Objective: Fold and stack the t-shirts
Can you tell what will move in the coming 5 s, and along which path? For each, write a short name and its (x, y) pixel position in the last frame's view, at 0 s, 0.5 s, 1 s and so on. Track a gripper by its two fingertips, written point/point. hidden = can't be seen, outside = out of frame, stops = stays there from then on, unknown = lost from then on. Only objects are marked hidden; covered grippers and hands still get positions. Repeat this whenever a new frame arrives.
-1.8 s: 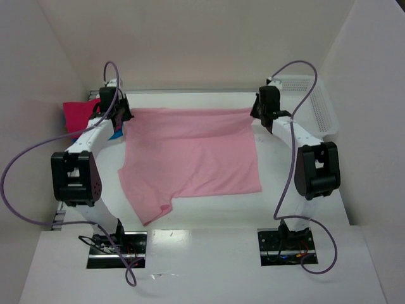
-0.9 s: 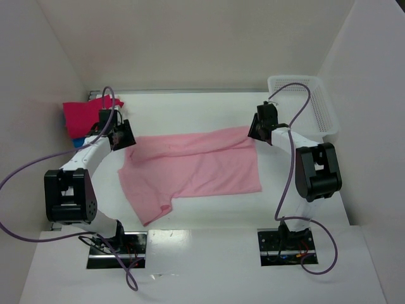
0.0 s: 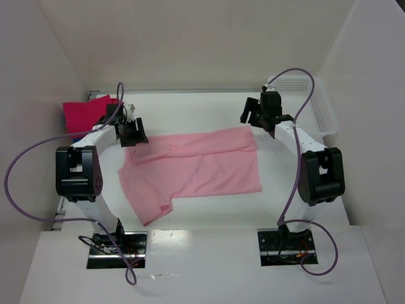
robot's left gripper: (136, 145)/(148, 142) (135, 151)/(146, 149) (134, 150)/(143, 149) (139, 148)/(139, 148) (139, 146)/(139, 146) (155, 155)/(155, 155) (143, 162)/(162, 159) (150, 155)/(166, 152) (158, 154)/(168, 152) (165, 158)/(166, 158) (169, 168)/(177, 168)

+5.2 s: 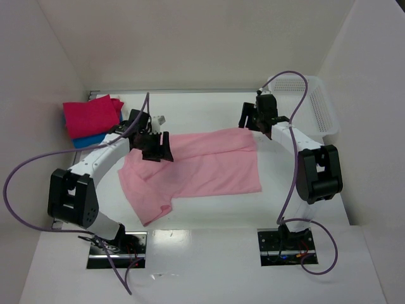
pink t-shirt: (186, 168) (186, 168) (186, 169) (187, 170) (187, 170) (187, 170) (186, 170) (183, 168) (176, 164) (173, 163) (172, 162)
robot's left gripper: (160, 160)/(173, 160) (154, 160)/(164, 158) (168, 162)/(168, 162) (169, 184)/(180, 184) (138, 152)/(153, 147) (126, 156)/(138, 149) (127, 155)/(133, 151) (124, 140)/(125, 140) (120, 137)/(121, 136) (120, 131)/(120, 131) (121, 129)/(121, 129)
robot's right gripper: (239, 123)/(254, 126) (239, 123)/(254, 126) (236, 125)/(247, 127) (236, 125)/(247, 127) (236, 125)/(247, 127) (237, 126)/(248, 128) (237, 127)/(249, 128) (238, 127)/(249, 128) (238, 128)/(250, 130) (238, 128)/(250, 130) (242, 140)/(243, 140)

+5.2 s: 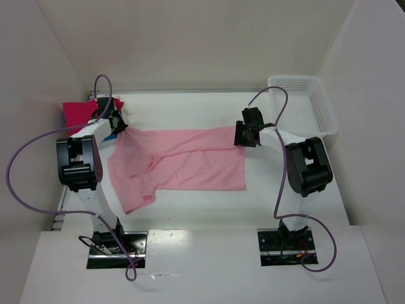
pink t-shirt: (172, 161) (171, 161) (171, 160) (170, 160) (171, 159) (173, 159) (192, 154) (201, 151) stops
robot's left gripper: (122, 129)/(122, 129) (123, 128)/(123, 128) (123, 126)/(123, 126) (123, 123)/(127, 121) (129, 118)/(133, 116) (127, 123)/(139, 119) (129, 124)/(143, 120) (146, 130)/(157, 127) (148, 130)/(158, 127) (153, 128)/(156, 127) (149, 121)/(149, 121)
robot's right gripper: (235, 144)/(244, 145) (239, 146)/(239, 146) (241, 153)/(241, 153) (237, 149)/(247, 150) (236, 140)/(236, 140) (235, 138)/(235, 138) (253, 133)/(253, 133) (254, 131)/(254, 131) stops

